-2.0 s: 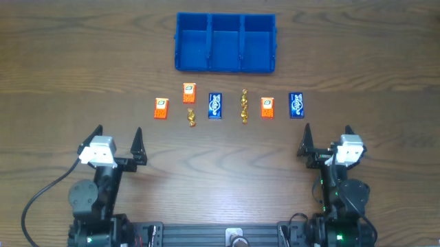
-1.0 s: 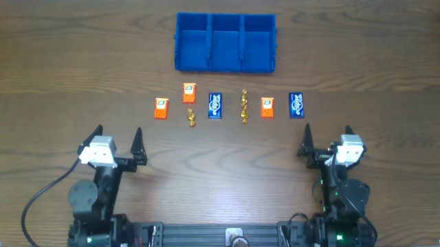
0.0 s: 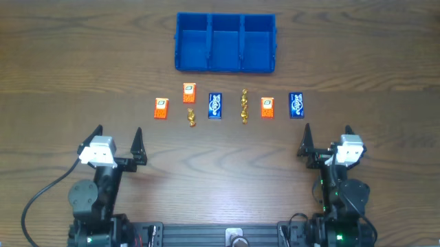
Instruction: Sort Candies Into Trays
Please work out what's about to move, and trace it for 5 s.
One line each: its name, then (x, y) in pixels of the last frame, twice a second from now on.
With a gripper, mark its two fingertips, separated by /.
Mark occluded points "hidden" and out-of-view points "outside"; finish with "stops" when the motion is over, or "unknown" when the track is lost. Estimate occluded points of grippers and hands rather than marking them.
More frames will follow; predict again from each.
orange Tic Tac box: (161, 108) (161, 108) (161, 108) (161, 108) (160, 109) (159, 109) (161, 101) (171, 79) (183, 51) (193, 41) (195, 52)
robot's left gripper: (107, 121)/(144, 127) (110, 122)/(147, 129) (122, 85)/(155, 89) (146, 104)/(175, 106) (151, 97)/(180, 101) (151, 99)/(179, 104) (161, 101)/(171, 102) (179, 14)/(192, 15) (189, 24)/(200, 25) (186, 24)/(207, 25) (186, 30)/(219, 32)

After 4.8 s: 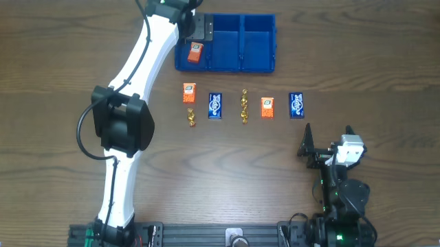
orange Tic Tac box: (189, 93) (189, 93) (189, 93) (189, 93) (190, 95) (190, 97) (191, 95) hidden hidden hidden (194, 56)
robot's left gripper: (182, 24)/(213, 26) (189, 53)/(223, 55) (180, 86)/(209, 84) (181, 89)/(208, 87) (181, 91)/(204, 89) (185, 90)/(201, 90) (191, 90)/(200, 89) (203, 51)/(213, 51) (186, 18)/(197, 18) (189, 32)/(202, 32) (189, 32)/(221, 32)

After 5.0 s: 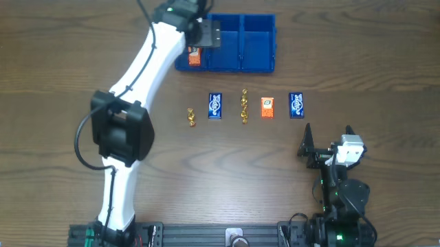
orange Tic Tac box: (267, 107) (267, 107) (267, 107) (268, 108) (269, 110) hidden hidden hidden (195, 53) stops
robot's left gripper: (189, 32)/(221, 32) (267, 84)/(298, 87) (265, 101)/(290, 103) (264, 103)/(289, 105) (264, 105)/(286, 108) (269, 106)/(279, 107) (248, 58)/(259, 58) (186, 23)/(197, 22) (190, 33)/(201, 33) (193, 36)/(204, 36) (183, 34)/(214, 36)

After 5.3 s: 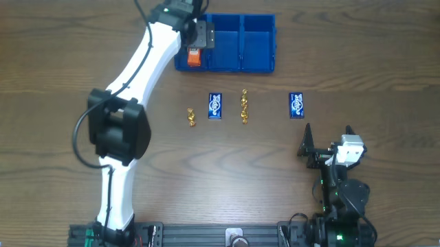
robot's left gripper: (182, 31)/(213, 33) (128, 22)/(169, 21) (74, 102)/(116, 97) (95, 115)/(133, 116) (114, 121)/(150, 129) stops
robot's right gripper: (309, 125)/(346, 126) (309, 125)/(346, 126) (309, 125)/(346, 126) (309, 125)/(346, 126) (309, 125)/(346, 126) (309, 125)/(346, 126) (309, 125)/(346, 126) (309, 124)/(346, 125) (315, 101)/(355, 103) (288, 97)/(321, 97) (284, 104)/(314, 104)

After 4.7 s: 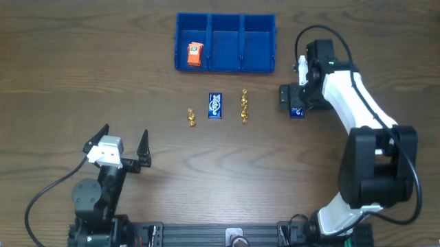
blue Eclipse gum pack: (296, 105) (296, 105) (296, 105) (297, 105) (289, 98) hidden (228, 54) stops
robot's right gripper: (282, 104)/(313, 104) (283, 107)/(313, 106) (287, 106)/(311, 106) (294, 106)/(305, 106) (286, 104)/(296, 103) (236, 22)/(249, 20) (221, 39)/(232, 38) (220, 38)/(231, 37) (211, 39)/(242, 38) (205, 78)/(237, 75) (199, 109)/(229, 107)

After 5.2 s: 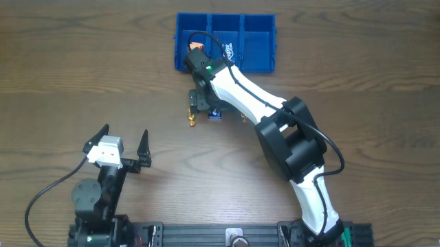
blue Eclipse gum pack: (215, 106) (215, 106) (214, 106) hidden hidden hidden (228, 51) stops
robot's right gripper: (201, 109)/(230, 108) (211, 108)/(221, 108) (211, 102)/(219, 101) (222, 28)/(231, 28) (229, 35)/(238, 35) (225, 38)/(234, 38) (216, 37)/(242, 36) (201, 61)/(234, 57) (185, 109)/(215, 103) (174, 123)/(203, 115) (178, 120)/(206, 115)

